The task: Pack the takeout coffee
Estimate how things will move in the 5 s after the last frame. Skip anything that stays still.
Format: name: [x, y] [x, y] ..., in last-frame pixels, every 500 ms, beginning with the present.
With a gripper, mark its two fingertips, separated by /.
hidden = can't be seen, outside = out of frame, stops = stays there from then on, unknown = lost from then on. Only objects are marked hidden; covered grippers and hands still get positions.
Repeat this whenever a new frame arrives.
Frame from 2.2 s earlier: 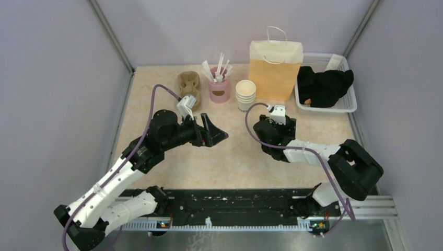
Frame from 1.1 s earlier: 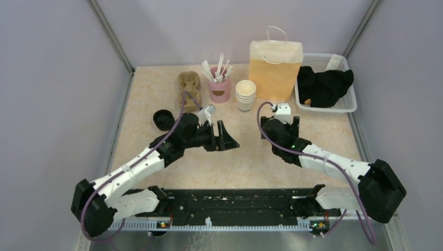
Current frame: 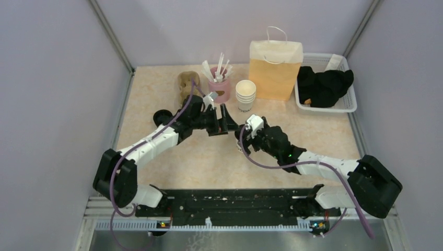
white cup with black lid: [243, 140] [243, 141] [244, 139] [239, 139] [237, 139] [237, 140] [238, 139] [264, 128] [299, 122] stops
robot's left gripper: [228, 132]/[240, 128] [231, 141]/[246, 141] [232, 144]/[248, 144] [232, 135]/[249, 135] [190, 125]/[210, 121] [184, 133]/[203, 128] [184, 133]/[204, 128] [185, 133]/[204, 128] [188, 129]/[208, 125] [190, 128]/[209, 123] [192, 124]/[211, 120]
robot's right gripper: [238, 142]/[252, 128] [237, 143]/[250, 129] [243, 146]/[258, 134] [250, 145]/[269, 138] [237, 137]/[255, 130] [231, 138]/[247, 128] [231, 139]/[244, 130] [258, 124]/[272, 120] [291, 115]/[310, 116] [291, 114]/[312, 115] [250, 82]/[267, 81]

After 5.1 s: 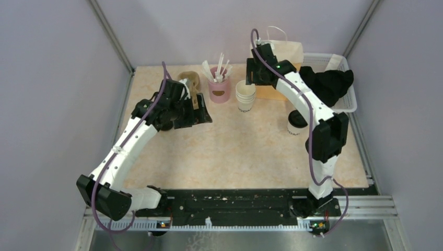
white paper cup: [246, 91] [246, 91] [246, 91] [245, 90] [244, 88] [244, 85] [241, 89] [232, 134] [231, 146] stops
robot's left gripper: [192, 124]/[211, 120] [189, 121]/[208, 116] [188, 120]/[208, 116] [188, 121]/[207, 116] [188, 120]/[207, 116] [189, 121]/[208, 116] [187, 120]/[206, 115] [154, 118]/[170, 109] [149, 121]/[161, 116] [150, 119]/[158, 115] [150, 118]/[157, 115]
robot's right gripper: [250, 81]/[264, 81] [253, 84]/[258, 85] [254, 85]/[256, 85] [255, 87]/[256, 87] [253, 83]/[253, 83] [255, 80]/[255, 80] [246, 83]/[246, 83] [236, 132]/[236, 132] [237, 138]/[237, 138] [237, 137]/[237, 137] [236, 139]/[242, 134]

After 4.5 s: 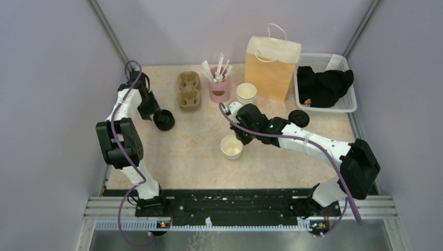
black plastic lid: [163, 119] [163, 119] [164, 118] [164, 114] [177, 105] [202, 99] [207, 99] [207, 100] [206, 100] [208, 102] [219, 109]
robot's left gripper: [150, 119]/[158, 115] [150, 119]/[157, 115] [153, 120]/[157, 118] [154, 119]/[155, 119] [165, 107]/[167, 106] [209, 110]/[209, 108] [211, 107]/[211, 106] [212, 108]/[211, 107] [212, 108]/[211, 107] [212, 109]/[212, 107] [210, 123]/[211, 109]
robot's right gripper: [237, 137]/[237, 137] [236, 139]/[243, 133] [238, 131]/[250, 122] [239, 130]/[251, 121] [234, 125]/[251, 115] [216, 107]/[228, 100] [213, 104]/[218, 101] [210, 101]/[215, 100] [207, 101]/[212, 101] [207, 101]/[211, 101] [215, 107]/[223, 107]

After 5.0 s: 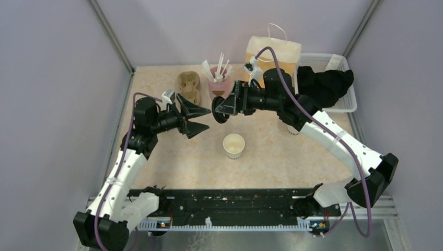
black plastic lid: [219, 110] [234, 130] [236, 142] stops
robot's left gripper: [208, 125]/[210, 110] [197, 139]/[208, 127] [197, 141]/[208, 131] [196, 143]/[208, 133] [196, 143]/[208, 133] [196, 143]/[208, 133] [203, 147]/[214, 137] [215, 148]/[221, 142] [220, 145]/[225, 141] stops
robot's right gripper: [217, 110]/[227, 109] [232, 143]/[245, 136] [230, 145]/[243, 136] [228, 146]/[241, 137] [228, 146]/[240, 137] [227, 147]/[241, 138] [221, 140]/[238, 130] [247, 140]/[253, 141] [243, 138]/[247, 139] stops

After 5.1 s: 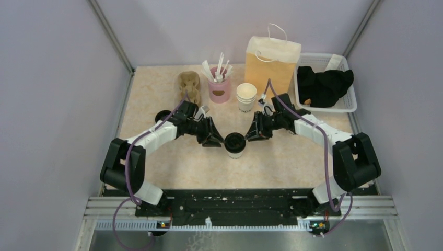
robot's left gripper: [221, 145]/[225, 141] [221, 147]/[225, 145] [218, 149]/[224, 145] [217, 145]/[227, 139] [221, 145]/[229, 140] [222, 147]/[228, 144] [222, 151]/[227, 147] [221, 151]/[226, 147] [220, 151]/[225, 147] [215, 149]/[225, 144] [205, 145]/[220, 139]
robot's right gripper: [245, 139]/[248, 140] [244, 140]/[246, 141] [245, 137]/[252, 139] [244, 143]/[253, 146] [236, 149]/[244, 153] [237, 151]/[242, 155] [239, 153]/[242, 157] [237, 153]/[242, 156] [236, 154]/[242, 157] [236, 146]/[246, 147] [230, 137]/[246, 130]

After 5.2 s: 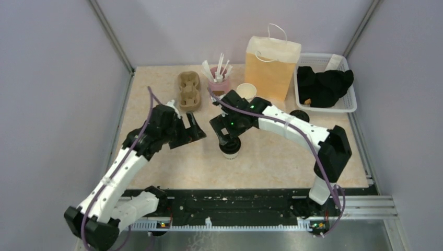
white paper cup: [230, 147] [232, 147] [237, 145] [289, 147] [299, 147] [304, 147] stops
black plastic lid: [230, 144] [232, 143] [237, 142] [290, 144] [300, 142] [306, 143] stops
robot's left gripper: [187, 141]/[205, 134] [176, 147]/[195, 139] [177, 147]/[195, 139] [181, 146]/[199, 139] [183, 146]/[201, 139] [184, 145]/[202, 138] [182, 145]/[199, 138] [182, 136]/[200, 130] [168, 103]/[176, 101] [179, 86]/[184, 85] [181, 88]/[184, 87]
robot's right gripper: [222, 142]/[238, 132] [224, 146]/[238, 136] [231, 144]/[244, 135] [283, 141]/[299, 140] [293, 137]/[314, 140] [292, 128]/[314, 131] [283, 119]/[304, 121] [274, 108]/[294, 111] [273, 107]/[293, 110] [271, 99]/[292, 100] [271, 100]/[292, 100]

